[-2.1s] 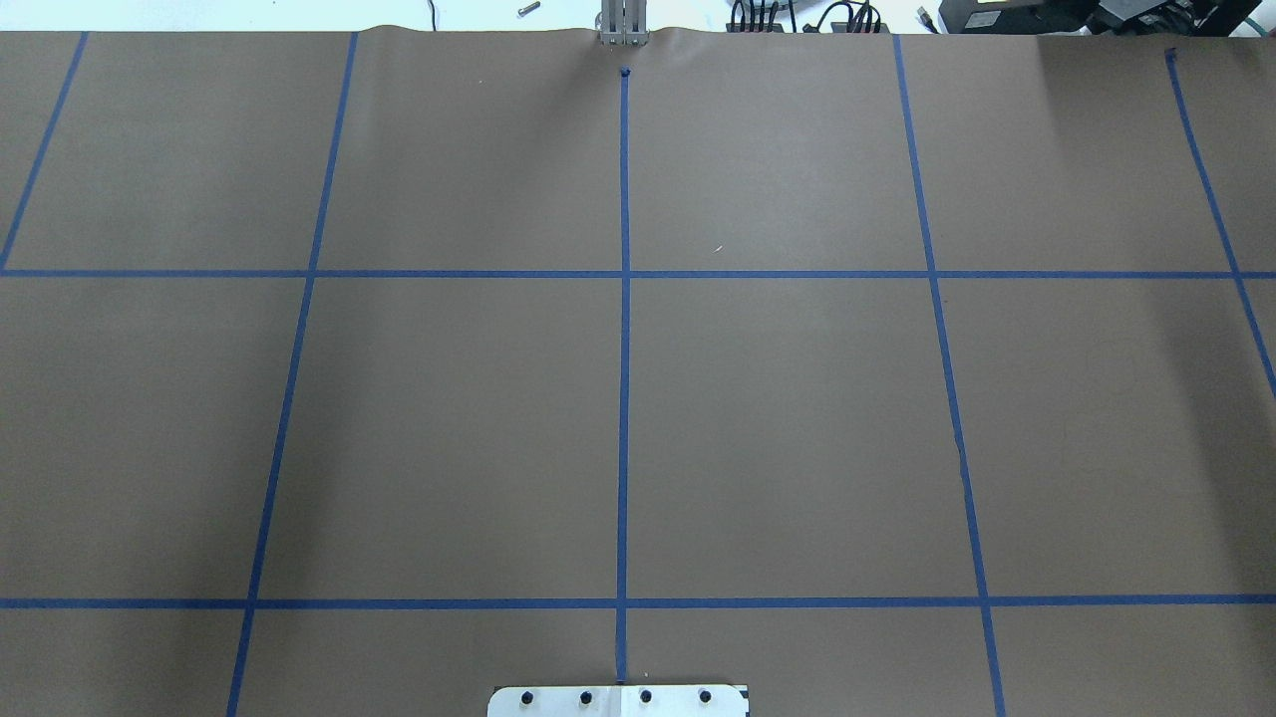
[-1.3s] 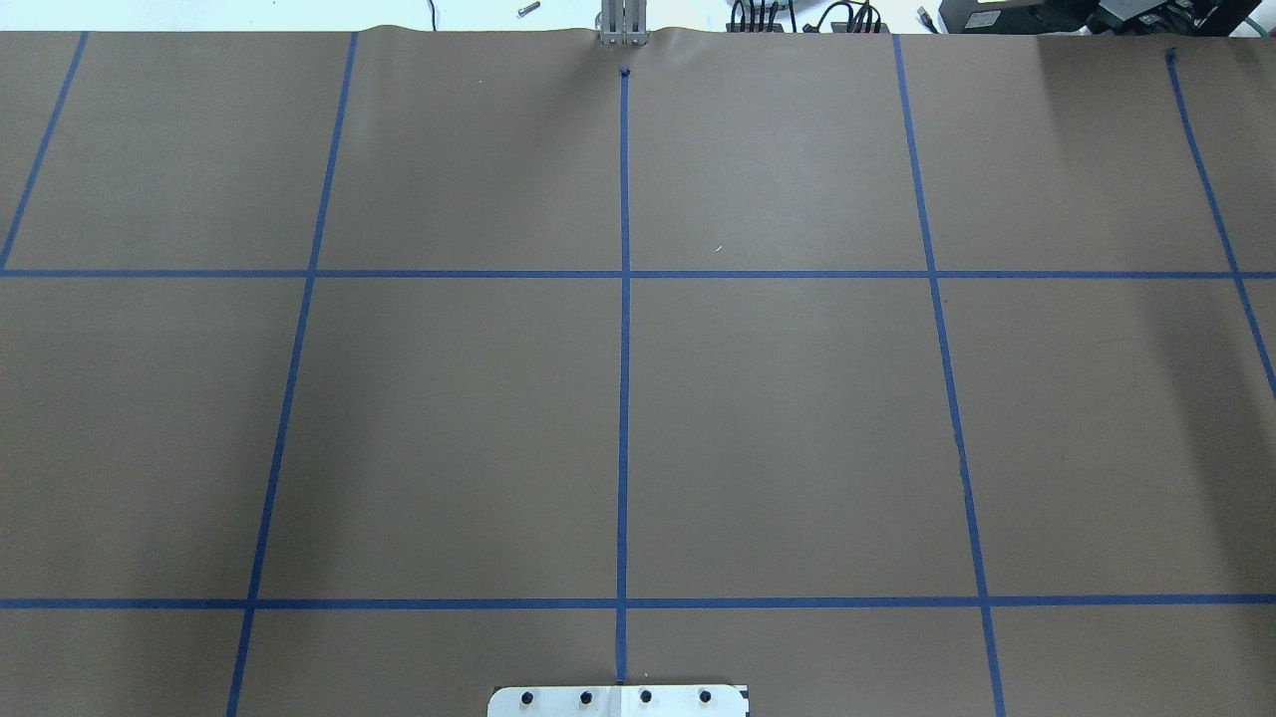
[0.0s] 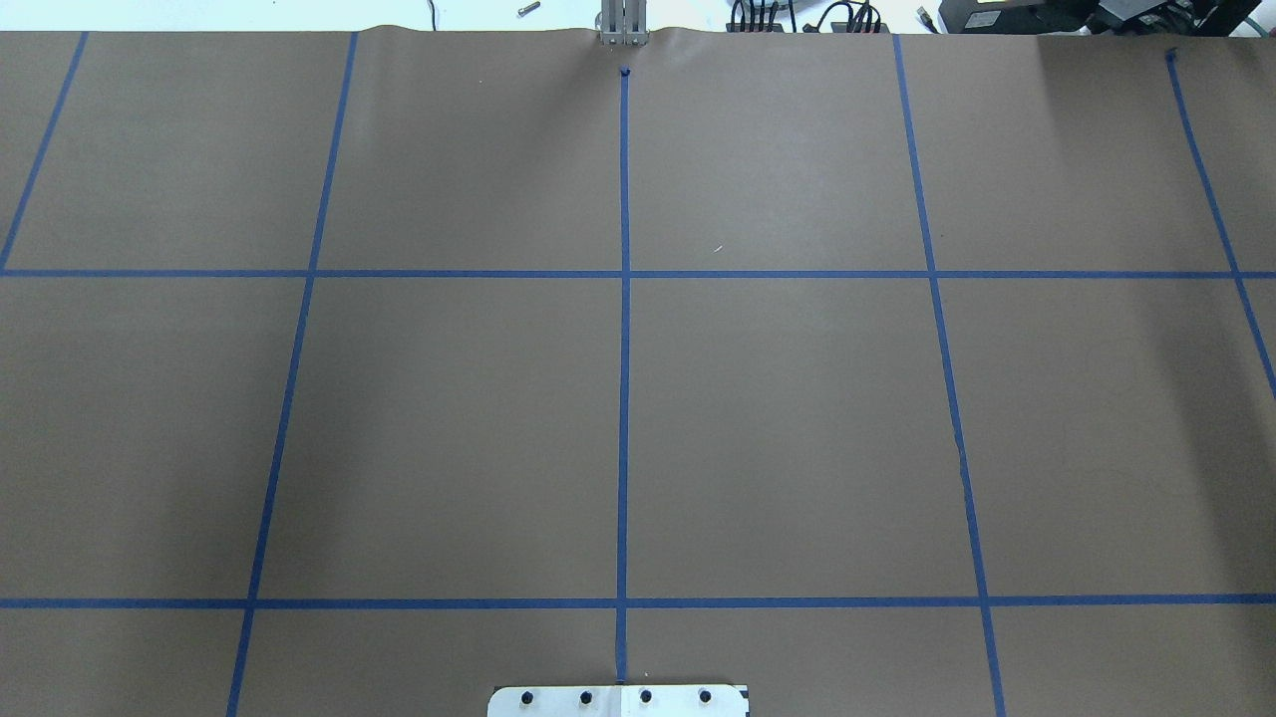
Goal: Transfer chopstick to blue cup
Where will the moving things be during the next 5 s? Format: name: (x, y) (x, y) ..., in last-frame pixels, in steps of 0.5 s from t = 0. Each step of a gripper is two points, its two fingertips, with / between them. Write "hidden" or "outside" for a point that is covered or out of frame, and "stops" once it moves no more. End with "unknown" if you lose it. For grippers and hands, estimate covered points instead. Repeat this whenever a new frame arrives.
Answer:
blue cup: hidden hidden hidden hidden hidden hidden hidden (36, 225) (229, 269) (443, 342) (580, 400)
robot's left gripper: outside outside outside outside outside outside outside outside (255, 248)/(260, 248) (477, 323)/(482, 323) (617, 386)/(622, 385)

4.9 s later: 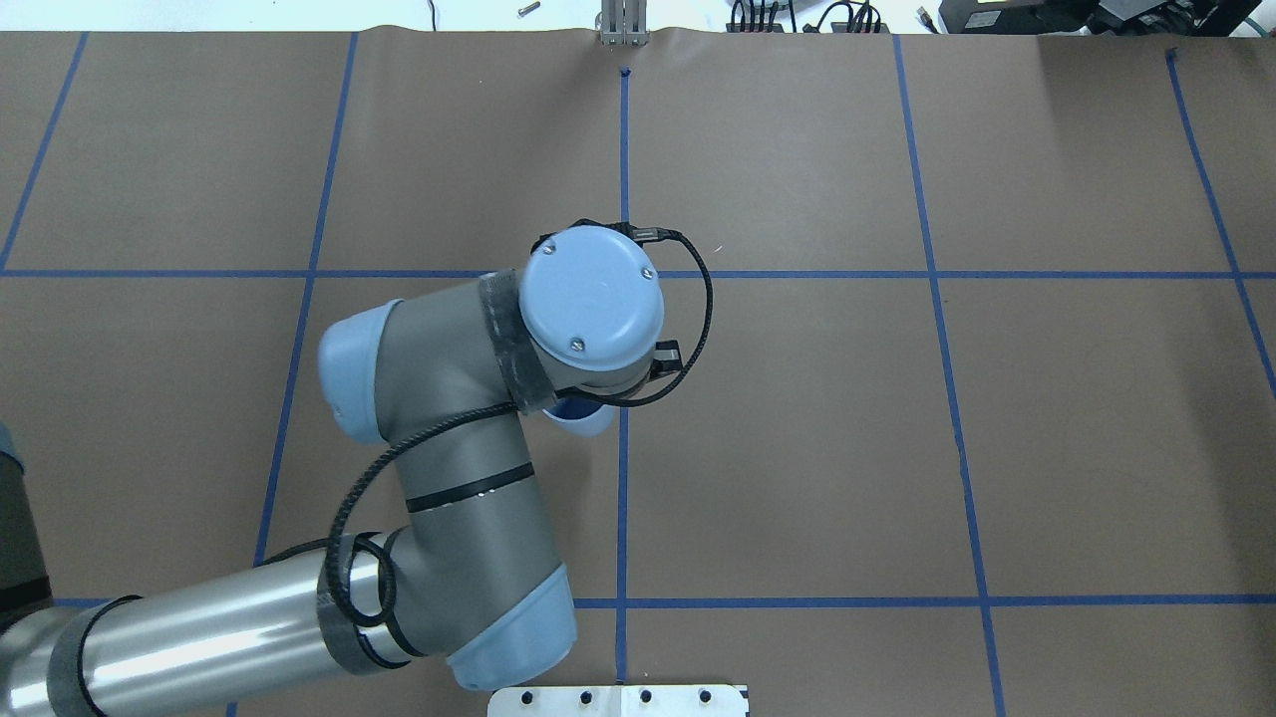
blue cup: (580, 400) hidden hidden hidden hidden (626, 438) stops
robot's left gripper: (605, 381)/(609, 380) (639, 402)/(644, 401) (646, 419)/(650, 418) (647, 429)/(654, 428) (625, 420)/(684, 411) (616, 406)/(708, 396) (468, 293)/(558, 309) (204, 154)/(289, 190) outside outside outside

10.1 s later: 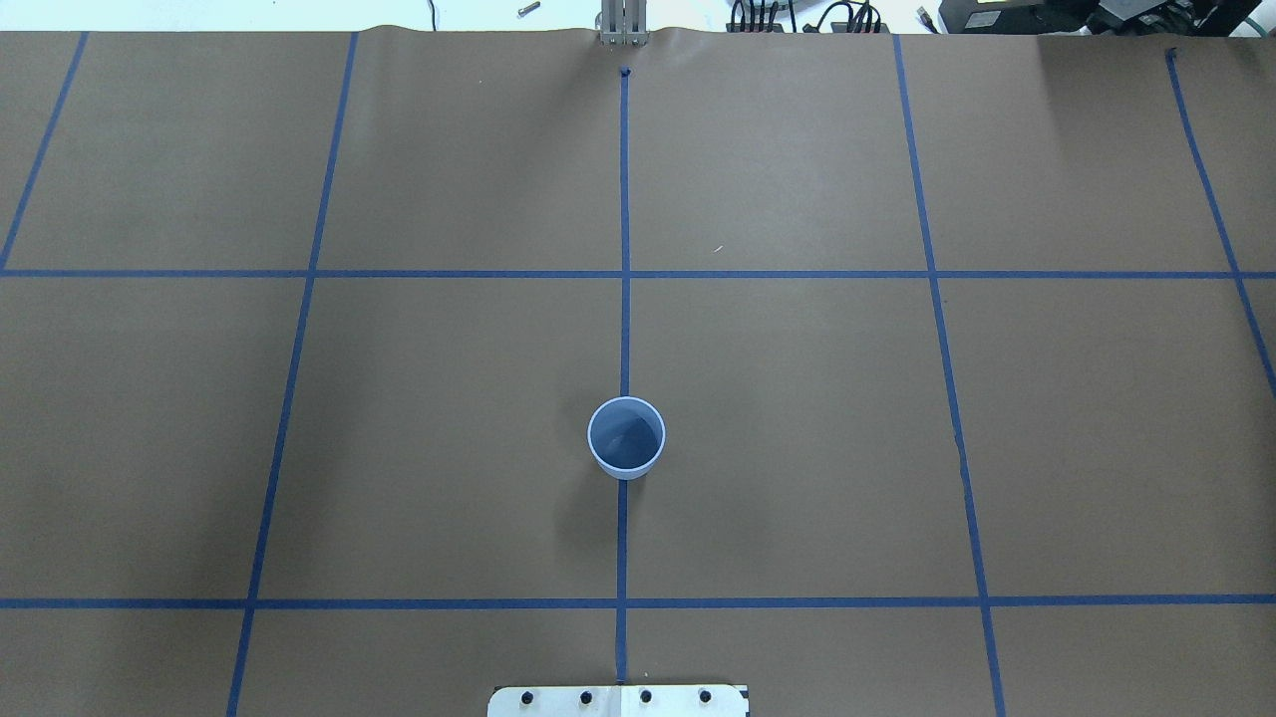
robot's right gripper: outside outside outside outside outside outside outside outside outside outside (1122, 176)/(1123, 168)

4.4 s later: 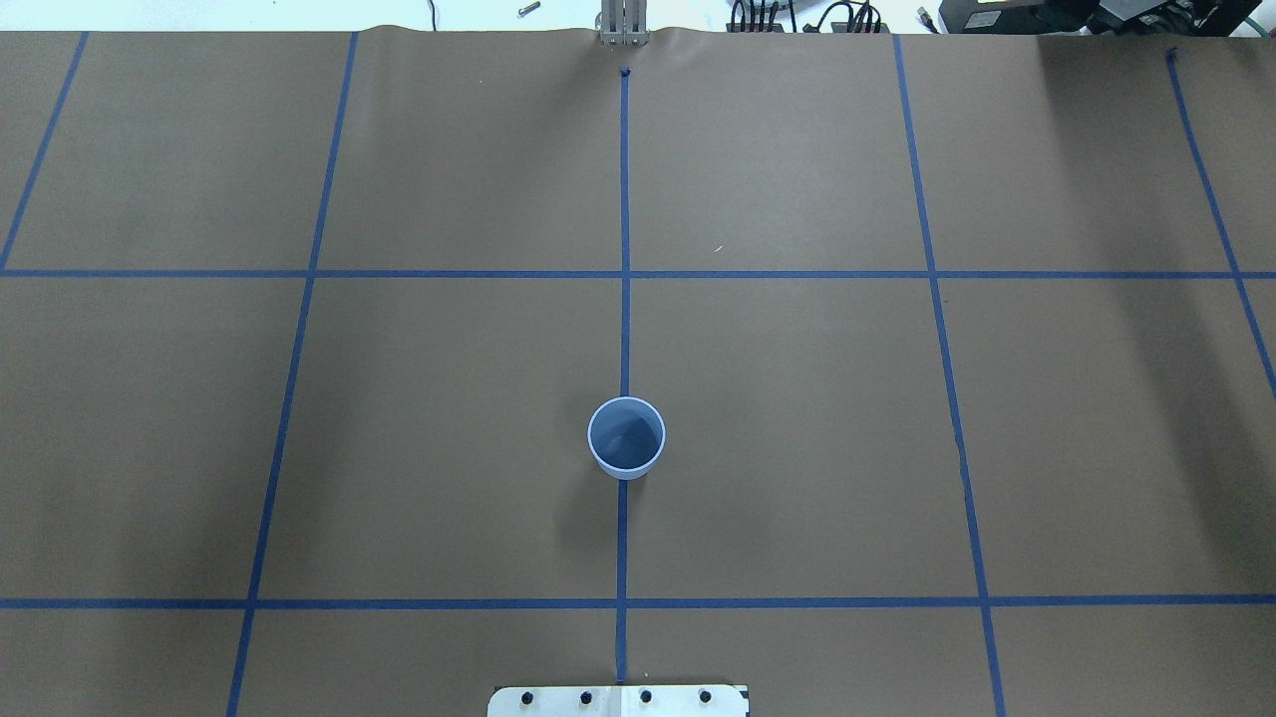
pink chopstick: hidden hidden hidden (735, 279) (654, 293) (612, 311) hidden hidden hidden hidden hidden
robot's right gripper: outside (1203, 154)/(1205, 147) (915, 204)/(916, 196) (702, 231)/(706, 223) (603, 232)/(607, 224) (536, 283)/(540, 274) (527, 352)/(531, 343) (513, 371)/(516, 362) (499, 383)/(502, 374) (532, 394)/(534, 386) (533, 403)/(535, 395)

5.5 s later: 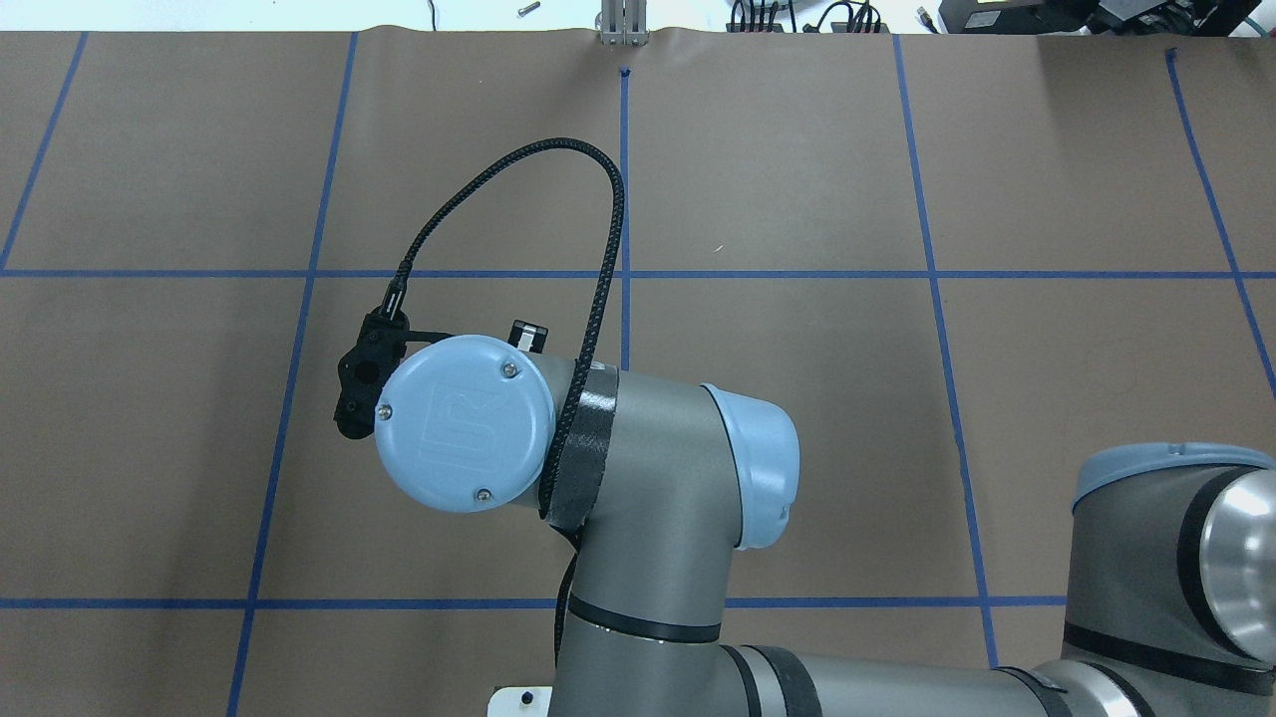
robot's right gripper: (517, 406)/(519, 398) (503, 426)/(508, 402) (486, 465)/(505, 378) (466, 420)/(492, 320) (531, 273)/(568, 173) (735, 143)/(782, 54) (842, 125)/(893, 44) (865, 121)/(912, 37) (909, 111)/(951, 24) (1041, 98)/(1082, 9) outside

